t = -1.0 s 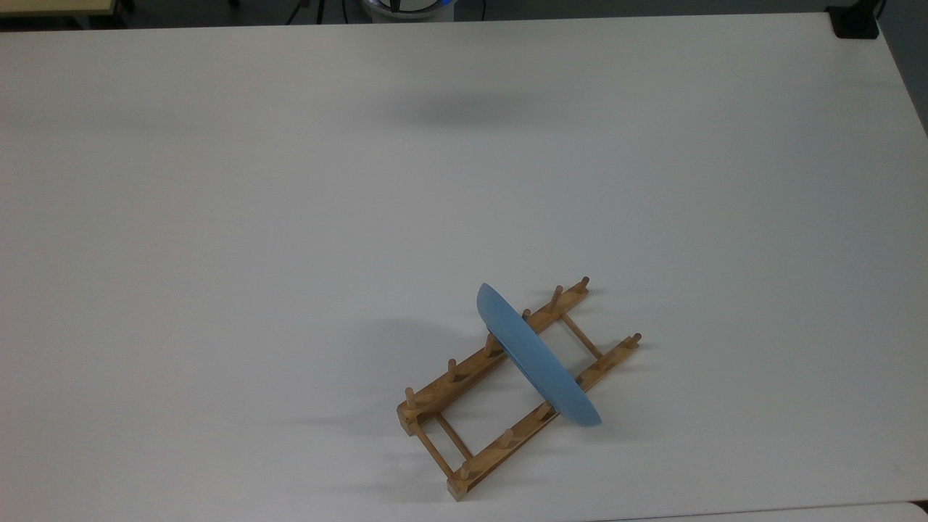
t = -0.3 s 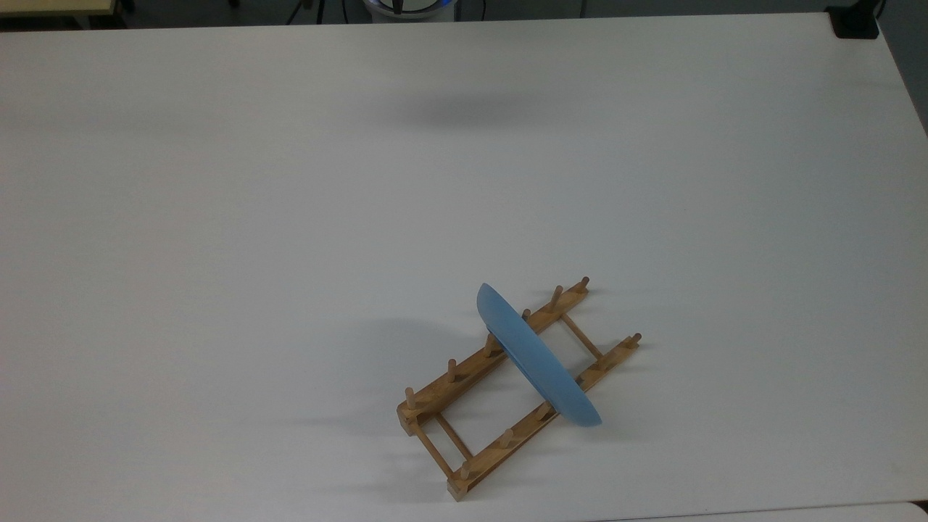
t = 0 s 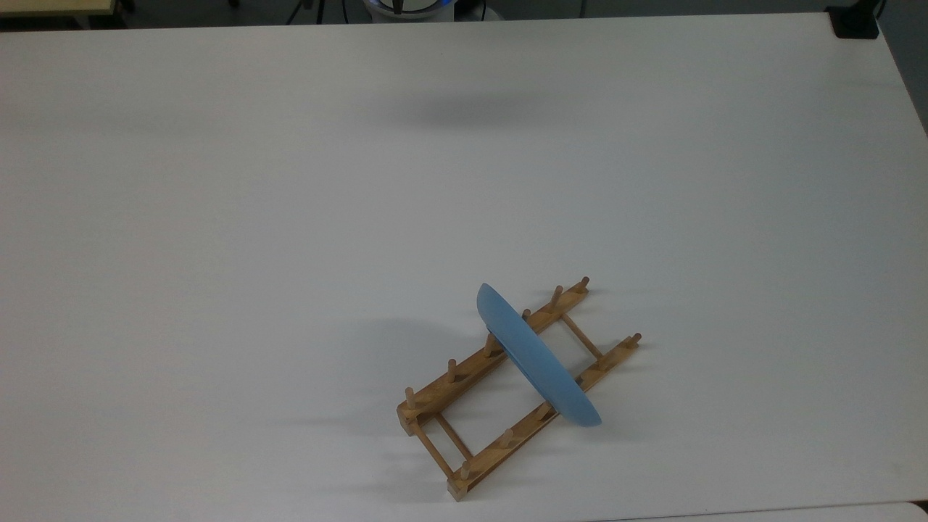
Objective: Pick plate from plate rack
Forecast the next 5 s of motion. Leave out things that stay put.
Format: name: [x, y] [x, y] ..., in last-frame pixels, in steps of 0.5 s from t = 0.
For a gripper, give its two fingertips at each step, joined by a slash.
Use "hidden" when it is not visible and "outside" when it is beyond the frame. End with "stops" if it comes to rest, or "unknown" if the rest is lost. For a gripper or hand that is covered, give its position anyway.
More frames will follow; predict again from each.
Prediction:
blue plate: [536, 357] [536, 357] [536, 357] [536, 357] [536, 357] [536, 357] [536, 357] [536, 357] [535, 359] [558, 372] [573, 290]
wooden plate rack: [516, 389] [516, 389] [516, 389] [516, 389] [516, 389] [516, 389] [516, 389] [516, 389] [516, 391] [538, 402] [542, 400]
gripper: [315, 7]/[396, 12] [315, 7]/[396, 12] [315, 7]/[397, 12] [315, 13]/[397, 7] [310, 71]/[391, 59] [374, 188]/[465, 185] [434, 281]/[517, 284] [450, 302]/[522, 304] [485, 314]/[504, 315] [493, 313]/[502, 314] [478, 252]/[483, 253]

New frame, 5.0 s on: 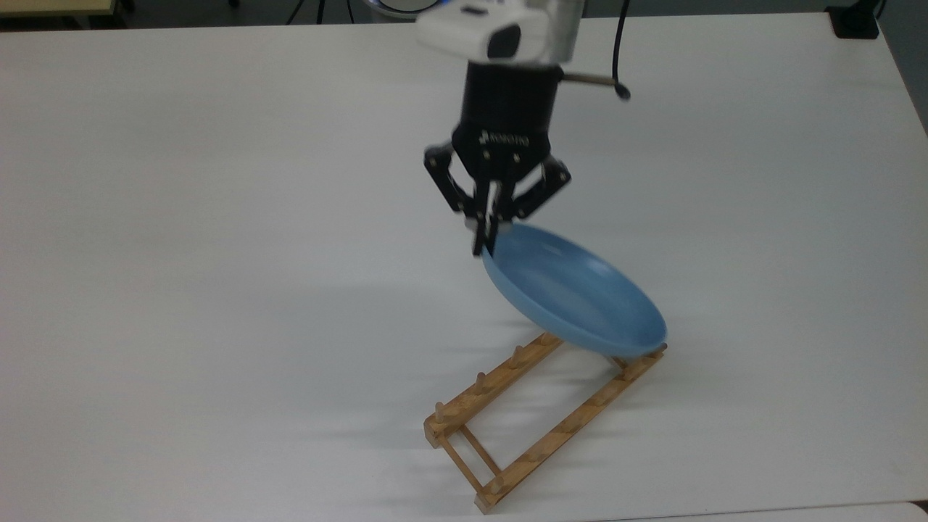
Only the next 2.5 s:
blue plate: [573, 290] [474, 149] [362, 95] [357, 164] [351, 177] [348, 178]
gripper: [478, 252]/[483, 253] [373, 128]/[378, 128] [281, 112]/[285, 111] [286, 179]/[290, 178] [283, 190]/[286, 190] [241, 192]/[285, 182]

